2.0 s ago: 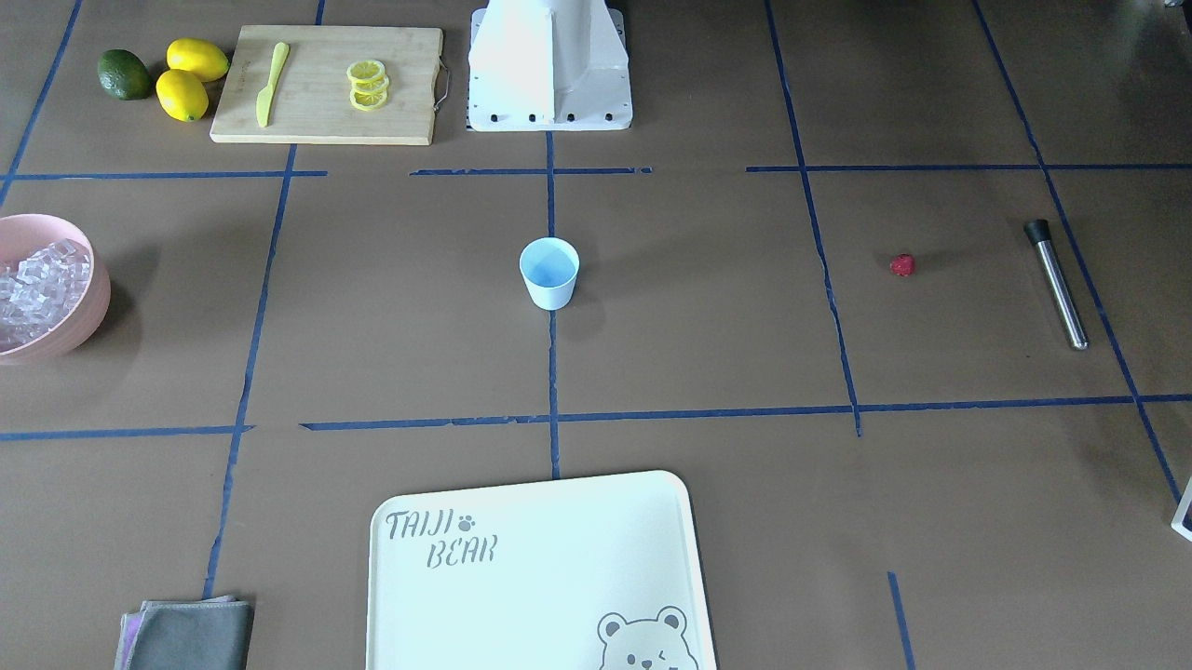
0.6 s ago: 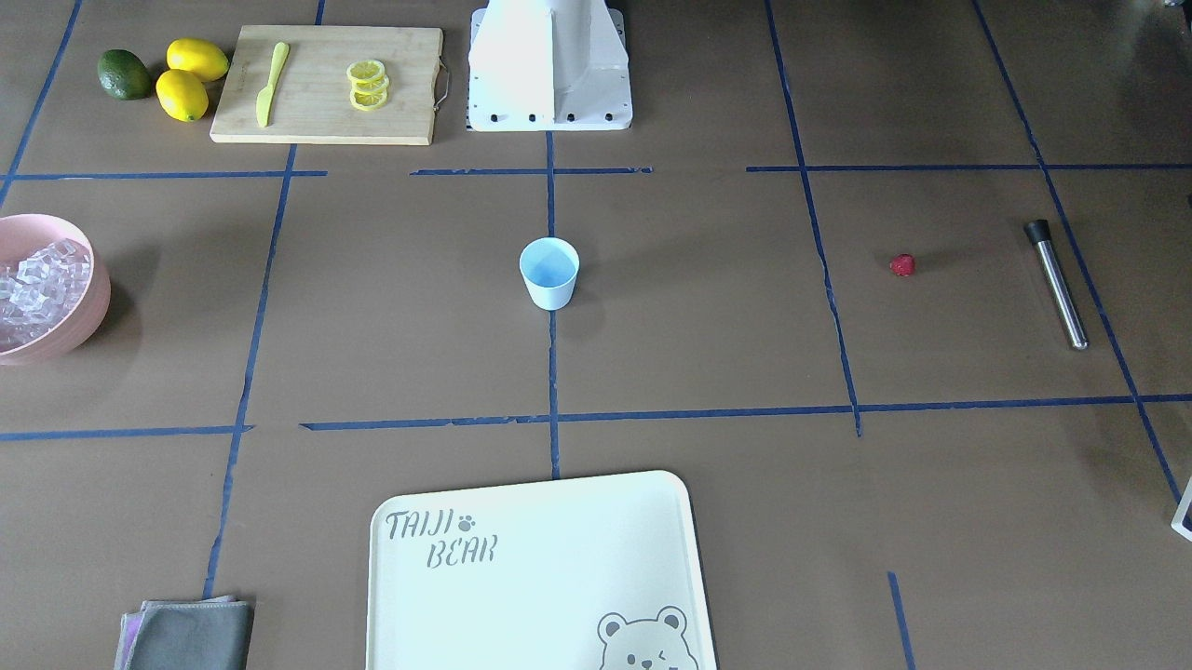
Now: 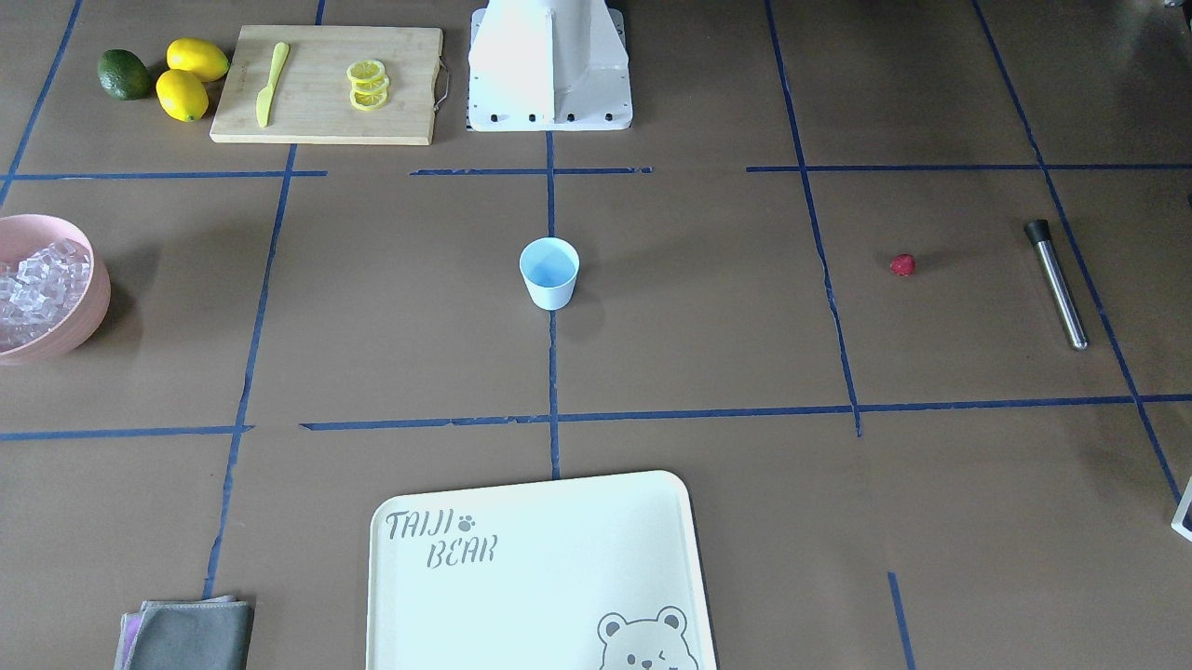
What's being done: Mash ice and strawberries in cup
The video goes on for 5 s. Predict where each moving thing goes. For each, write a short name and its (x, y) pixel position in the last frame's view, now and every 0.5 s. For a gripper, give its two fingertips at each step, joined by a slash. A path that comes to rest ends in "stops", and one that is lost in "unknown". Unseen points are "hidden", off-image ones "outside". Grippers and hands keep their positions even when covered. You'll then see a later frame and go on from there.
clear ice cube: (45, 272) (45, 272) (45, 272) (45, 272) (43, 272) (74, 268) (205, 254) (335, 240) (442, 246) (535, 260) (542, 274)
robot's right gripper: outside (32, 254)/outside (66, 261)/(4, 252) (69, 265)/(11, 255) (62, 268)/(18, 261) (56, 267)/(38, 265) (126, 238)/(109, 238) (330, 230)/(315, 230) (502, 250)/(487, 247) (548, 259)/(533, 256) (558, 259)/(529, 252)

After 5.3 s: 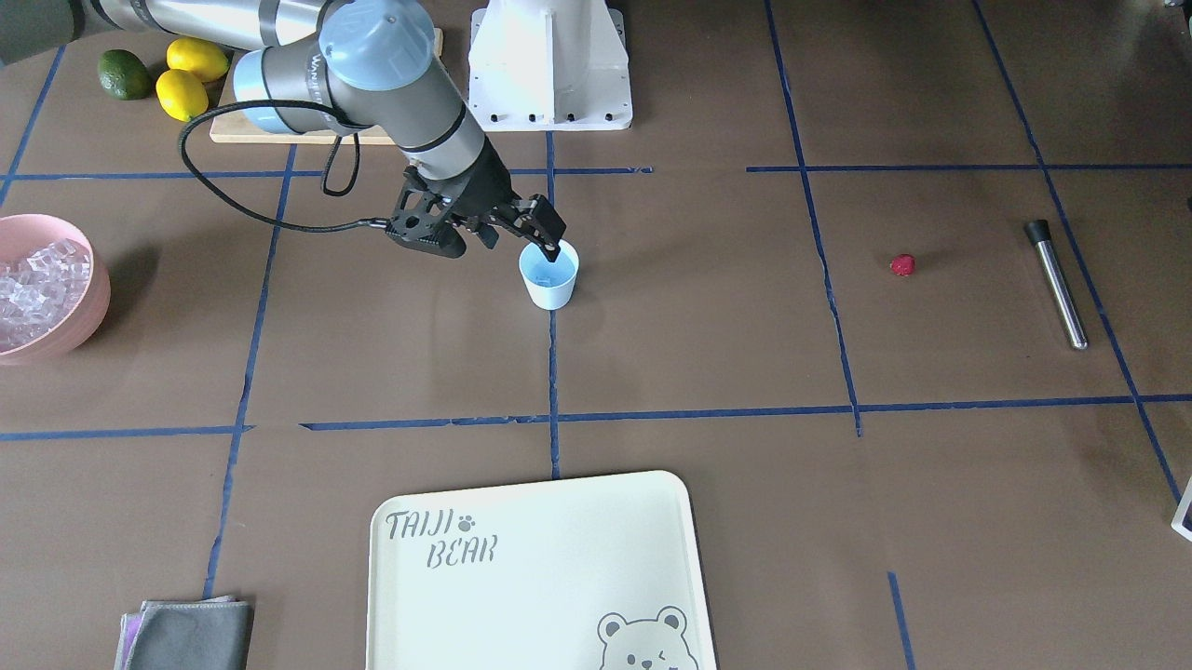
robot's left gripper: outside/(1190, 208) outside/(1190, 208) outside/(1190, 207) outside outside outside outside/(1190, 188) outside/(1190, 185) stops
robot's right gripper: (552, 259)/(500, 247) (359, 271)/(302, 258) (148, 269)/(83, 268) (41, 266)/outside (6, 285)/outside outside (1, 304)/outside outside outside outside outside

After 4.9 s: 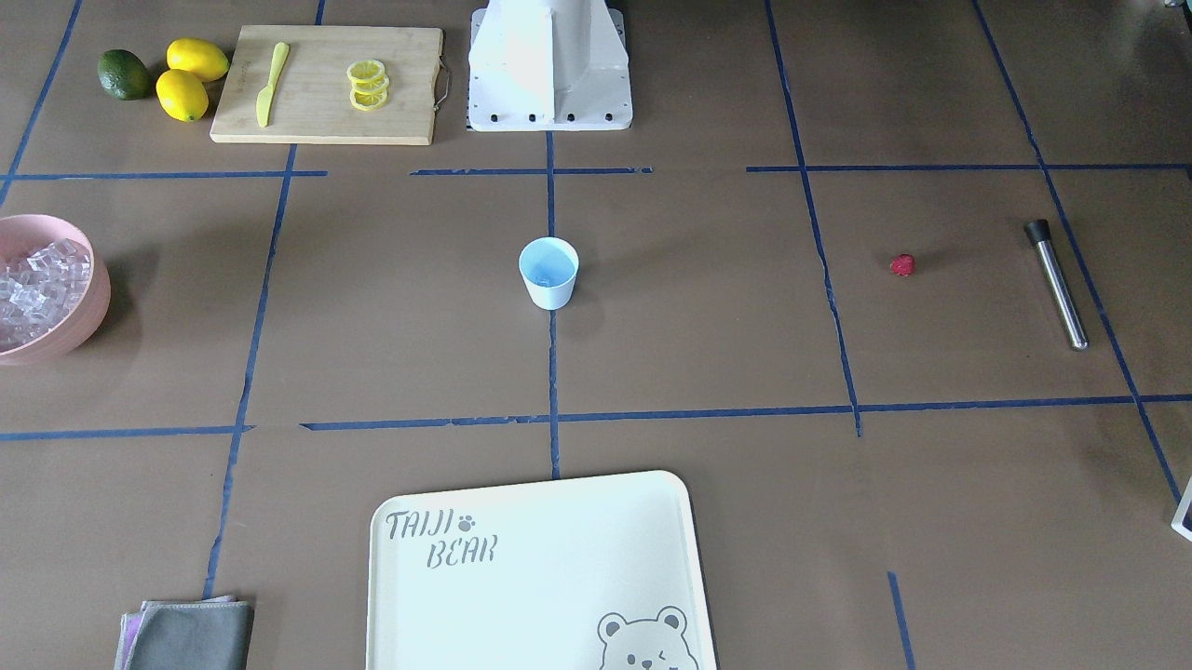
clear ice cube: (8, 303) (8, 303) (8, 303) (8, 294) (8, 276) (8, 257) (172, 241) (340, 226) (508, 210) (534, 233) (546, 259)
robot's right gripper: outside outside (5, 307)/outside (5, 291)/(3, 279) outside (6, 257)/(3, 246) (138, 233)/(133, 225) (376, 191)/(366, 185) (516, 216)/(504, 210) (543, 245)/(531, 239) (551, 263)/(537, 256)

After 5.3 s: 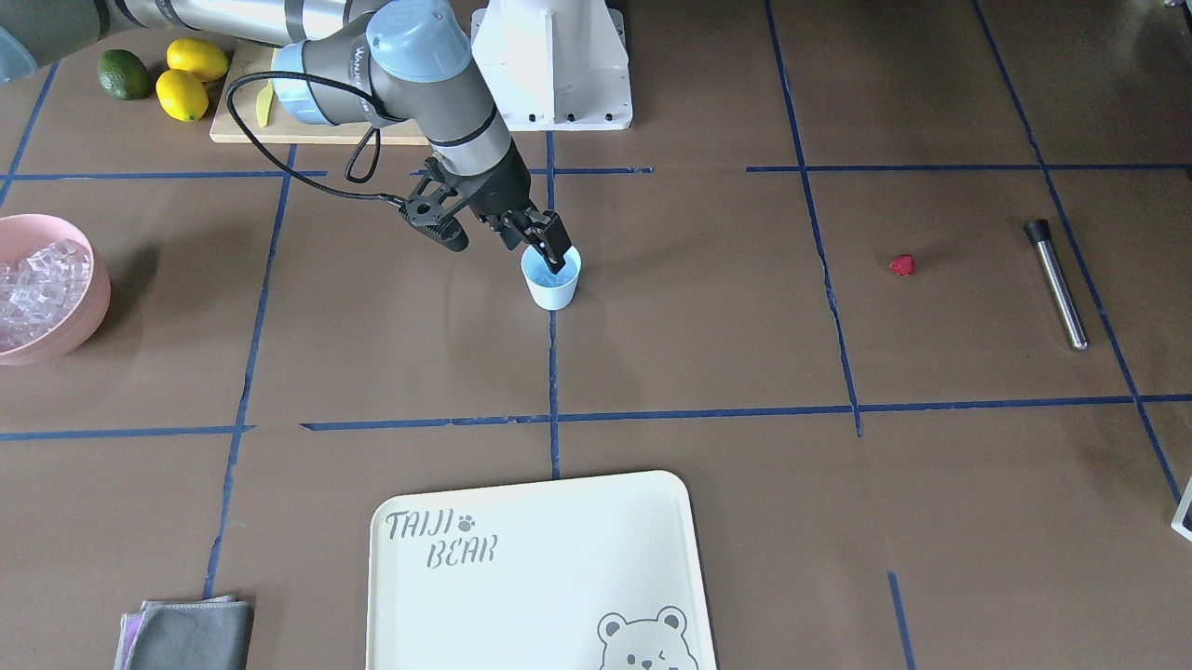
clear ice cube: (30, 296) (30, 296) (30, 296) (30, 296) (30, 296) (30, 296) (30, 296) (30, 296) (35, 289) (140, 270) (261, 262)
robot's right gripper: (557, 269)/(519, 248) (438, 266)/(383, 247) (232, 271)/(163, 271) (67, 269)/outside (42, 263)/outside (59, 266)/outside (61, 273)/outside (52, 283)/(15, 296) (49, 282)/(30, 290) (143, 257)/(123, 263) (392, 243)/(374, 245)

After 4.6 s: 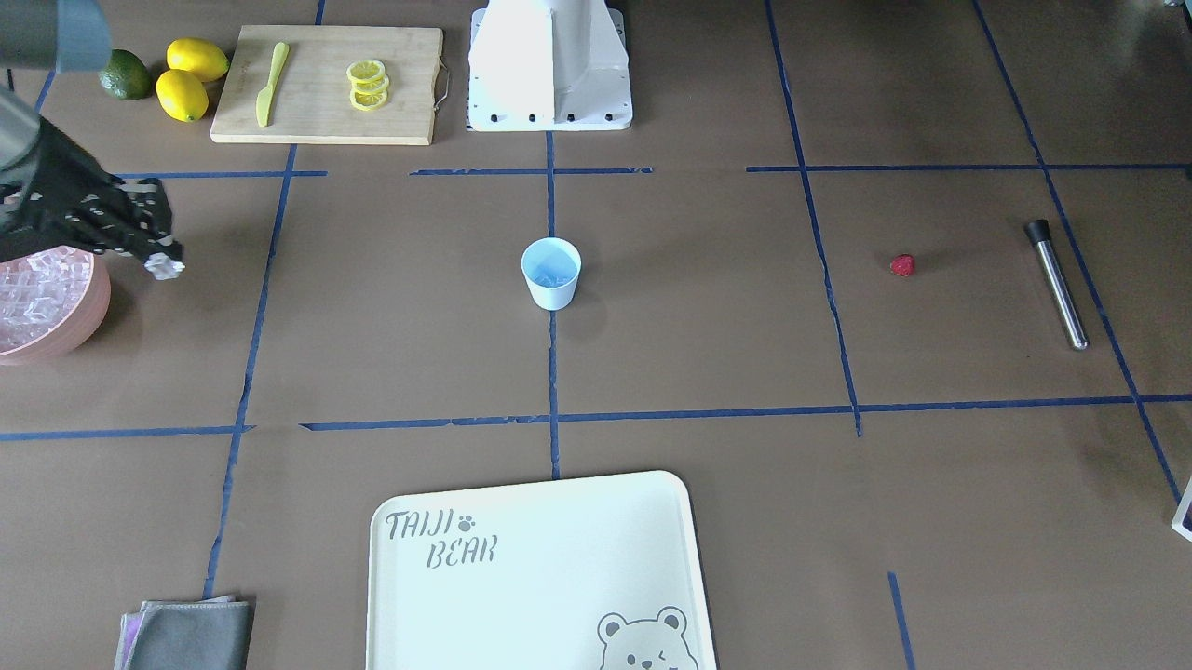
clear ice cube: (164, 266) (287, 261) (409, 255) (532, 250) (544, 260) (549, 271) stops
robot's left gripper: outside/(1189, 177) outside/(1189, 178) outside/(1188, 178) outside/(1188, 178) outside/(1182, 179) (1173, 217)/(1104, 201) (1020, 236)/(960, 229) (961, 249)/(902, 251) (934, 260)/(877, 263) stops
robot's right gripper: (189, 254)/(170, 259) (433, 247)/(416, 248) (533, 246)/(516, 247) (552, 245)/(536, 246) (566, 243)/(526, 245) (504, 256)/(439, 255) (289, 275)/(224, 273) (141, 275)/(71, 279) (124, 272)/(53, 277) stops

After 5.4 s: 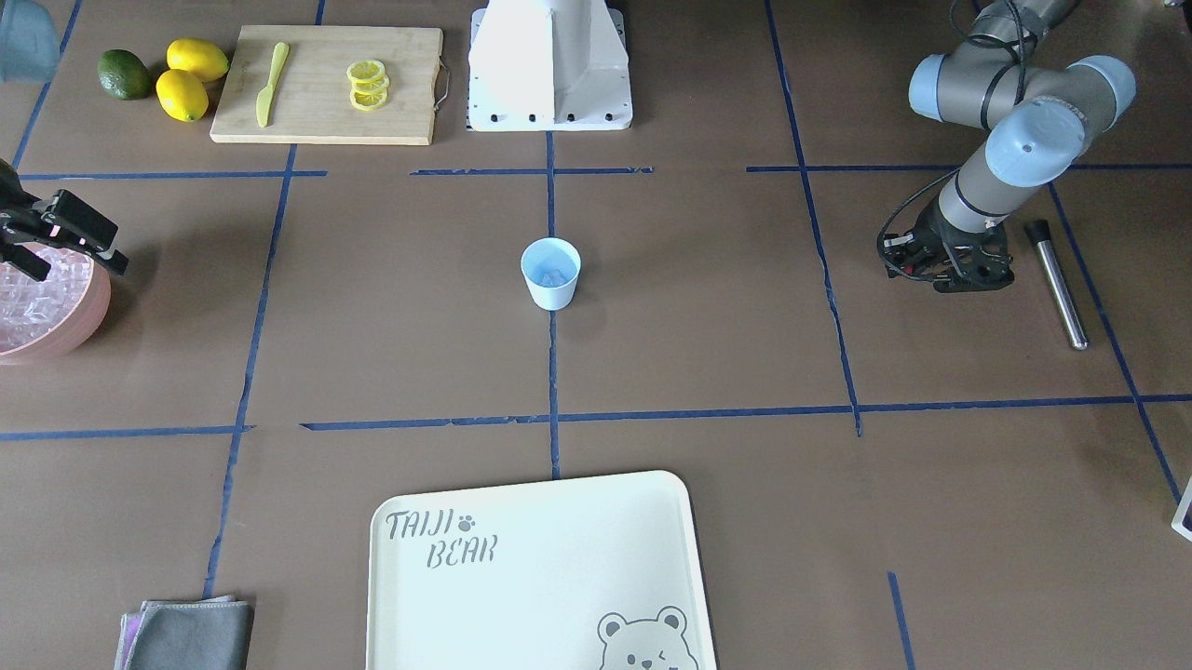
red strawberry: (901, 264) (837, 245) (773, 226) (698, 236) (619, 254) (558, 271) stops
robot's left gripper: (911, 272)/(888, 273) (892, 262)/(872, 262) (807, 231)/(787, 230) (643, 243)/(621, 244) (561, 275)/(540, 278) (569, 271)/(548, 273) (579, 262)/(534, 264) (654, 248)/(593, 247) (905, 268)/(846, 254) (1093, 297)/(1032, 286) (1114, 303)/(1057, 301)
robot's right gripper: (122, 269)/(51, 273) (120, 268)/(49, 273) (104, 267)/(33, 271) (79, 263)/(5, 268) (71, 260)/outside (69, 258)/outside (67, 256)/outside (62, 258)/outside (13, 268)/outside outside outside

